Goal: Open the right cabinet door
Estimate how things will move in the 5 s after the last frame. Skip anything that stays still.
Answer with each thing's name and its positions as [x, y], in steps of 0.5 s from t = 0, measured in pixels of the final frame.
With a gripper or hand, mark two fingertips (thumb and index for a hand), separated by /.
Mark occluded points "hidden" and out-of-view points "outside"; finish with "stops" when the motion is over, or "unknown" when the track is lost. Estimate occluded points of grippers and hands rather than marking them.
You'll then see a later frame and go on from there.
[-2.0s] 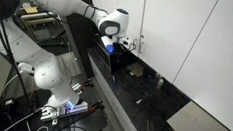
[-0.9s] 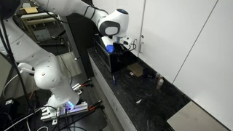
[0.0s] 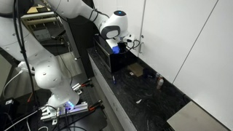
gripper: [126, 58]/[121, 52] [134, 55]/[128, 50] [138, 54]/[133, 49] [139, 55]/[134, 50] [139, 55]/[134, 50] [139, 53]/[133, 48] [142, 51]/[136, 46] [144, 50]/[138, 46] [143, 50]/[139, 47] [142, 48]/[141, 48] [141, 48]/[141, 48]

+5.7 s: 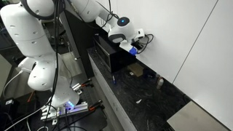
white cabinet door with metal handle: [170, 31] [169, 32] [167, 32] [166, 33] [165, 33] [164, 34] [163, 34] [161, 35] [159, 36] [158, 37] [158, 37]
gripper: [139, 50]/[138, 49] [137, 51]/[136, 51] [135, 53]/[134, 53] [132, 55]/[131, 55] [131, 57]/[130, 57] [129, 59]/[128, 58] [128, 61]/[127, 60] [128, 63]/[126, 62] [129, 70]/[124, 63] [128, 75]/[124, 64] [127, 78]/[123, 65]

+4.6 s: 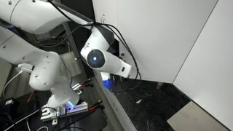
human hand: outside outside outside outside outside outside [22, 94]/[22, 96] [25, 89]/[25, 91] [26, 86]/[26, 89] [24, 88]/[24, 91] [24, 87]/[25, 91]
gripper: [128, 76]/[124, 65] [126, 76]/[122, 64] [124, 69]/[121, 56] [125, 68]/[122, 54] [123, 70]/[121, 56] [120, 70]/[118, 57] [119, 70]/[117, 56] [119, 70]/[117, 56] [119, 70]/[117, 57] [114, 75]/[113, 61] [104, 76]/[102, 62]

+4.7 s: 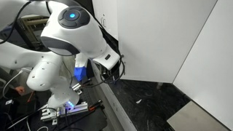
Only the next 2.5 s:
gripper: [110, 76]/[109, 62] [101, 76]/[99, 62] [97, 73]/[95, 60] [97, 68]/[93, 57] [98, 63]/[92, 54] [99, 59]/[92, 52]

